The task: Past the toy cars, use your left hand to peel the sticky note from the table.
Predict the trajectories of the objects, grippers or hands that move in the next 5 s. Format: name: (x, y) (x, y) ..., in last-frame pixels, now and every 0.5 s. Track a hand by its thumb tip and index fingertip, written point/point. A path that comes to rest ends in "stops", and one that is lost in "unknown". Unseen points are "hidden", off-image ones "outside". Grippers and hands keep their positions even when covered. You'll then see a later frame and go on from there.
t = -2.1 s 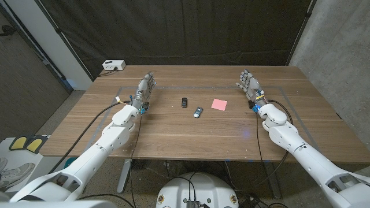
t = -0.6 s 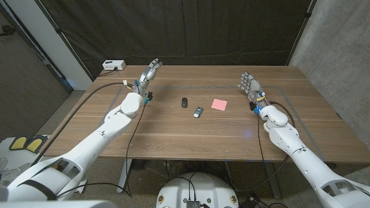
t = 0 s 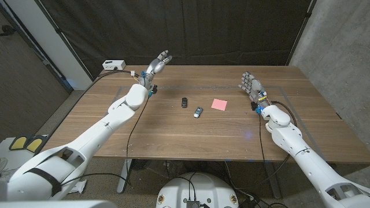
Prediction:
left robot hand: (171, 57)/(167, 51) (183, 54)/(180, 47) (194, 56)/(192, 48) (202, 60)/(202, 52) (209, 66)/(210, 57) (215, 74)/(216, 63) (216, 81)/(219, 70) (215, 88)/(219, 77) (214, 95)/(220, 83) (214, 98)/(220, 86) (213, 101)/(221, 89)
right robot hand: (251, 76)/(247, 72) (253, 77)/(249, 73) (255, 78)/(251, 74) (257, 79)/(253, 74) (260, 80)/(256, 75) (264, 80)/(260, 75) (265, 81)/(261, 76) stops

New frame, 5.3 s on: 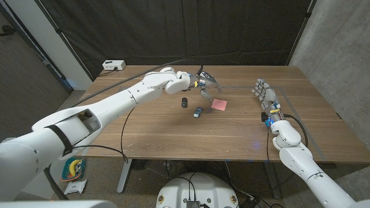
left robot hand: (212, 102)/(221, 91) (211, 104)/(221, 94) (209, 106)/(220, 97) (209, 107)/(219, 99) (209, 108)/(218, 101) (209, 108)/(217, 102) (210, 108)/(217, 102) (211, 106)/(218, 102) (212, 104)/(218, 101) stops

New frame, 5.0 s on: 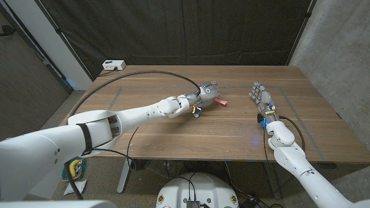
pink sticky note: (220, 101) (219, 102) (217, 102) (220, 99) (221, 94) (219, 86) (214, 80) (208, 76) (203, 75) (199, 75) (198, 77)
left robot hand: (214, 101)/(218, 98) (214, 100)/(216, 99) (216, 99)/(218, 97) (220, 95)/(223, 92) (221, 89)/(224, 87) (219, 82)/(221, 79) (212, 76)/(214, 73) (203, 73)/(206, 70) (198, 73)/(199, 70) (193, 75)/(195, 73) (191, 78)/(192, 75)
right robot hand: (261, 87)/(257, 82) (261, 87)/(257, 82) (261, 87)/(257, 83) (263, 88)/(258, 83) (262, 87)/(258, 82) (260, 86)/(256, 81) (260, 85)/(255, 80) (259, 83)/(255, 77) (259, 79)/(254, 75) (259, 76)/(254, 72) (259, 76)/(253, 72)

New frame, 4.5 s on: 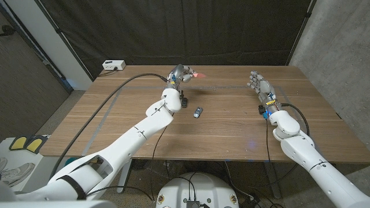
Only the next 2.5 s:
pink sticky note: (199, 75) (198, 77) (195, 73) (185, 85) (183, 88) (183, 88)
left robot hand: (193, 75)/(195, 73) (191, 78)/(192, 75) (191, 79)/(190, 75) (194, 75)/(187, 67) (192, 67)/(184, 61) (189, 62)/(182, 57)

